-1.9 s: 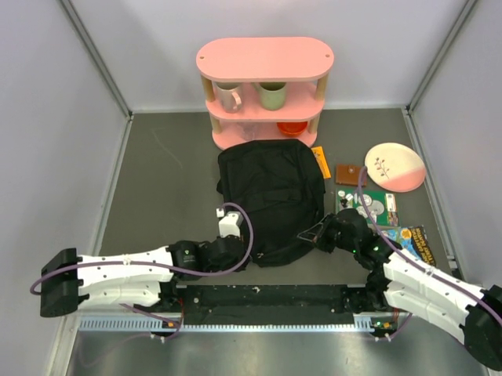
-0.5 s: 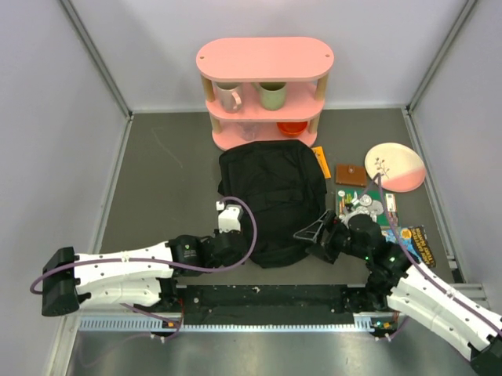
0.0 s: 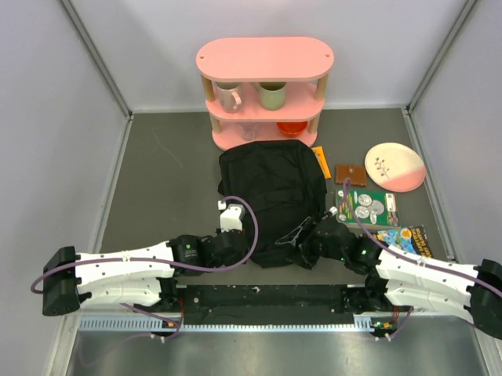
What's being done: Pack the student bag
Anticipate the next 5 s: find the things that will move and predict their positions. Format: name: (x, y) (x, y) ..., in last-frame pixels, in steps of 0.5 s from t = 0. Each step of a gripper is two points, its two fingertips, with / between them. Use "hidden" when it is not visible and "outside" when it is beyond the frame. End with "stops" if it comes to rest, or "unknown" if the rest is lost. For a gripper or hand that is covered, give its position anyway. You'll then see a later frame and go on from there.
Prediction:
robot's left gripper: (247, 249)/(247, 249) (250, 248)/(250, 248) (242, 246)/(242, 246) (209, 233)/(209, 233) (227, 240)/(246, 237) (238, 260)/(251, 247) (246, 249)/(251, 242) (252, 245)/(253, 243) (252, 245)/(252, 245) (238, 233)/(238, 233) (233, 222)/(242, 215)
robot's right gripper: (277, 243)/(285, 256) (283, 251)/(283, 251) (298, 246)/(298, 246) (304, 249)/(304, 249) (305, 246)/(305, 246) stops

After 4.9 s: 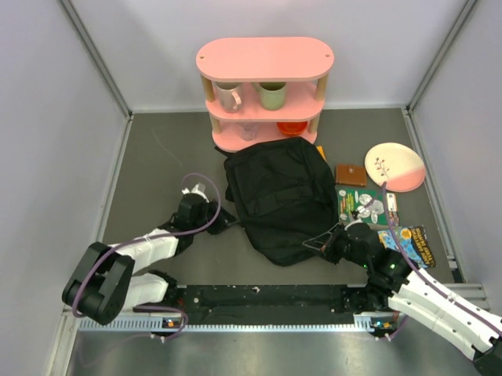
black backpack: (281, 200) (274, 207) (256, 216) (232, 212) (223, 205) stops
green book with coin pictures: (367, 208) (367, 208) (367, 208) (367, 208) (367, 208) (367, 208) (367, 208) (367, 208) (351, 207) (335, 208) (329, 210)
robot's left gripper: (235, 221)/(238, 218) (204, 217)/(222, 208) (193, 219)/(214, 210) (189, 219)/(210, 210) (198, 218)/(220, 213) (250, 202)/(273, 207) (293, 189)/(315, 191) (312, 191)/(332, 192) (310, 193)/(331, 195) (302, 203)/(321, 204) (299, 206)/(313, 207)
robot's right gripper: (305, 244)/(305, 244) (293, 247)/(293, 247) (281, 273)/(281, 273) (245, 243)/(247, 243) (277, 217)/(296, 220) (349, 198)/(370, 215) (394, 192)/(409, 216) (384, 194)/(401, 213) (366, 191)/(380, 205) (350, 197)/(363, 211) (343, 203)/(356, 216)

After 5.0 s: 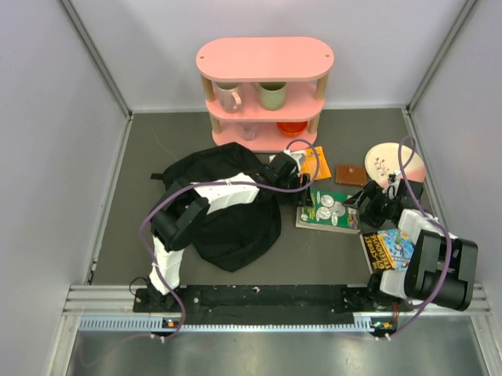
green book with coin pictures: (329, 210) (329, 210) (329, 210) (325, 208) (319, 205) (304, 203) (281, 204) (270, 208) (273, 210) (273, 210) (273, 203)
robot's left gripper: (299, 205)/(313, 206) (303, 204)/(304, 205) (303, 204)/(310, 205) (308, 202)/(308, 202) (304, 188)/(304, 188) (292, 187)/(292, 187) (260, 197)/(260, 197) (244, 203)/(244, 203) (231, 209)/(251, 205) (246, 206)/(261, 202) (257, 203)/(260, 202)
robot's right gripper: (343, 204)/(356, 216) (342, 204)/(355, 217) (342, 204)/(355, 216) (341, 204)/(354, 216) (337, 197)/(350, 207) (333, 193)/(339, 197) (315, 194)/(320, 195) (299, 202)/(305, 208) (293, 205)/(299, 215) stops

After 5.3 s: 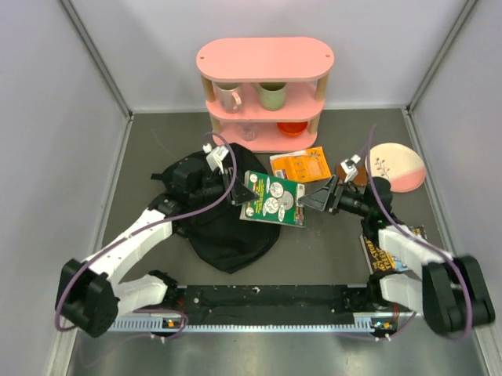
green book with coin pictures: (273, 199) (278, 196) (288, 192) (290, 194) (292, 195) (300, 196) (326, 192) (329, 196) stops
robot's left gripper: (255, 196)/(257, 196) (257, 193)/(259, 193) (264, 189)/(264, 189) (265, 189)/(265, 189) (265, 191)/(265, 191) (237, 196)/(253, 198) (234, 227)/(255, 240) (250, 227)/(266, 239) (257, 233)/(265, 239) (262, 241)/(264, 242) (264, 244)/(264, 244)
robot's right gripper: (298, 199)/(305, 202) (303, 202)/(314, 202) (303, 201)/(306, 199) (304, 199)/(304, 198) (305, 199)/(304, 199) (311, 200)/(312, 200) (334, 197)/(337, 199) (336, 200)/(338, 202) stops

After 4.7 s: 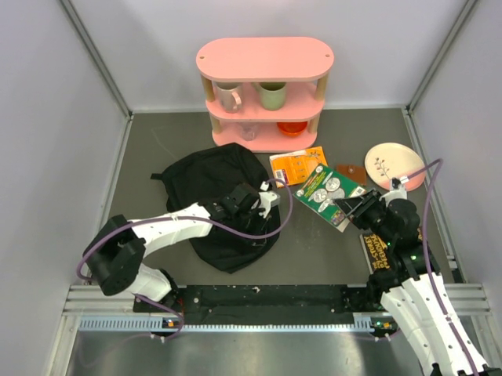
black backpack: (223, 205) (223, 205) (223, 205) (223, 206) (226, 209) (231, 212) (234, 213) (232, 212) (230, 212) (232, 212) (234, 213)
green book with coin pictures: (329, 197) (328, 198) (322, 202) (311, 206) (294, 218) (273, 221) (251, 210) (234, 202) (229, 203) hidden hidden
robot's left gripper: (263, 242)/(264, 243) (263, 241)/(263, 241) (241, 204)/(241, 204) (237, 186)/(237, 186) (247, 183)/(247, 183) (253, 178)/(253, 178) (252, 177)/(252, 177) stops
robot's right gripper: (336, 201)/(338, 203) (335, 202)/(337, 204) (331, 204)/(333, 206) (320, 209)/(321, 211) (309, 217)/(309, 219) (283, 226)/(285, 228) (259, 208)/(260, 210) (240, 194)/(241, 197) (239, 203)/(242, 205) (234, 203)/(237, 205) (233, 192)/(235, 194)

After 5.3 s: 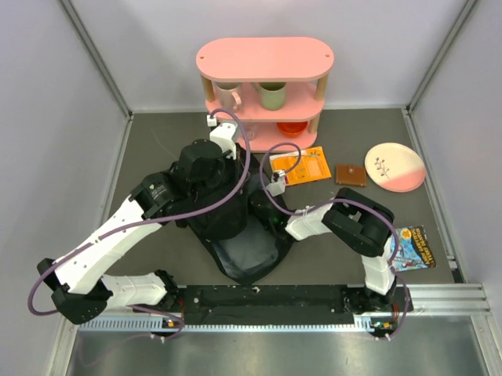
black backpack: (235, 213) (238, 216) (242, 219) (243, 218) (240, 213) (242, 215) (247, 219) (248, 221) (248, 222) (239, 219) (232, 214)
green book with coin pictures: hidden (232, 201) (234, 200) (236, 199) hidden (237, 199) (240, 203) (243, 201) hidden hidden hidden
robot's left gripper: (248, 174)/(248, 174) (240, 174)/(240, 174) (240, 173)/(240, 173) (243, 175)/(243, 175) (241, 173)/(241, 173) (238, 172)/(238, 172) (237, 172)/(237, 172) (246, 182)/(249, 183) (234, 176)/(255, 186) (229, 180)/(252, 187) (229, 178)/(252, 186)
robot's right gripper: (228, 189)/(231, 192) (235, 204)/(245, 214) (244, 214)/(246, 216) (243, 205)/(244, 207) (233, 199)/(238, 208) (237, 212)/(251, 224) (245, 218)/(263, 223) (290, 206)/(309, 213) (301, 233)/(320, 244) (264, 223)/(281, 233) (300, 198)/(319, 209)

